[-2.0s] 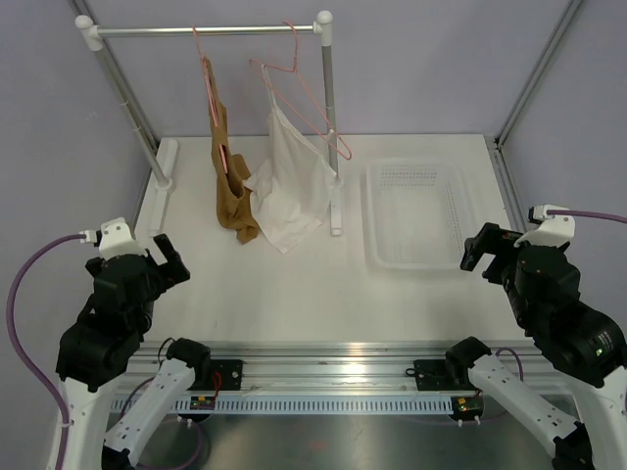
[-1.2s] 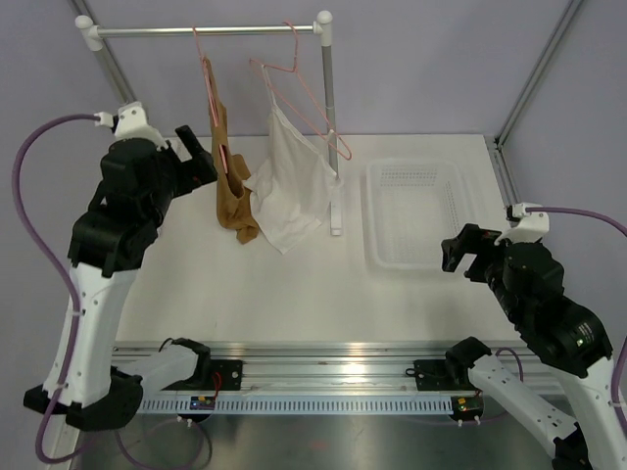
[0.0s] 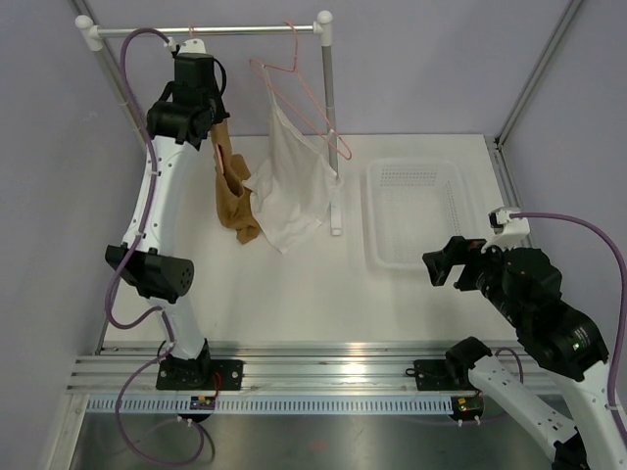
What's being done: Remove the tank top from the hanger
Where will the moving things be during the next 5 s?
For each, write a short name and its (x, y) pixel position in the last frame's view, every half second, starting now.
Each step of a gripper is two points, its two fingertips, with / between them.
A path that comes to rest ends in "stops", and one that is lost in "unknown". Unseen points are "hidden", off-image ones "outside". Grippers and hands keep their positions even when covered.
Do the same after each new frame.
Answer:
brown tank top: (230, 176) (222, 192) (228, 235) (238, 266) (241, 269) (244, 268) (255, 262) (261, 264) (282, 273) (308, 293) (310, 303)
pink wire hanger: (209, 102) (187, 137) (204, 206) (227, 256) (231, 264) (232, 264) (239, 256) (237, 212) (188, 129) (176, 146) (200, 172)
robot's left gripper: (209, 110)/(210, 110) (187, 113)/(188, 112) (203, 217)/(204, 217) (232, 273)/(233, 274) (235, 279)/(236, 280) (234, 279)/(234, 279) (234, 282)/(235, 283) (240, 250)/(240, 251) (209, 179)/(209, 180) (177, 178)/(178, 178) (209, 191)/(209, 191)
robot's right gripper: (425, 254)/(461, 252) (416, 248)/(451, 244) (359, 230)/(381, 219) (286, 244)/(307, 232) (273, 230)/(292, 222) (285, 218)/(286, 218) (323, 197)/(323, 197) (312, 222)/(312, 221) (326, 240)/(326, 240) (341, 234)/(341, 234) (309, 268)/(336, 257)

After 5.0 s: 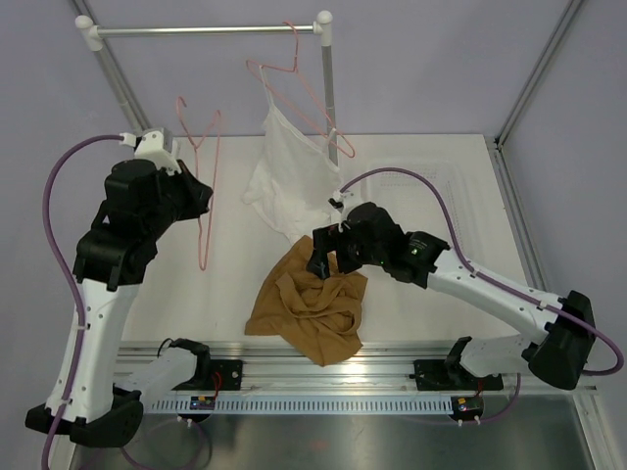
brown tank top: (310, 304) (310, 304) (310, 304) (310, 304) (310, 304) (318, 283) (329, 253) (385, 213) (409, 207) (409, 212) (409, 216)
pink wire hanger: (202, 173) (204, 100) (200, 81) (207, 98) stops
robot's left gripper: (209, 189)/(210, 189) (208, 115)/(209, 115) (204, 97)/(205, 97) (195, 113)/(225, 102) (158, 149)/(197, 136) (168, 225)/(205, 217) (185, 247)/(219, 238) (183, 245)/(217, 236) (181, 245)/(216, 236) (149, 240)/(189, 228) (141, 265)/(183, 255)
robot's right gripper: (309, 267)/(337, 256) (326, 261)/(355, 249) (334, 268)/(363, 254) (319, 284)/(346, 270) (300, 298)/(328, 281) (310, 297)/(311, 297) (324, 248)/(324, 248) (407, 181)/(408, 181) (398, 179)/(433, 176) (435, 184)/(478, 188) (464, 245)/(508, 248)

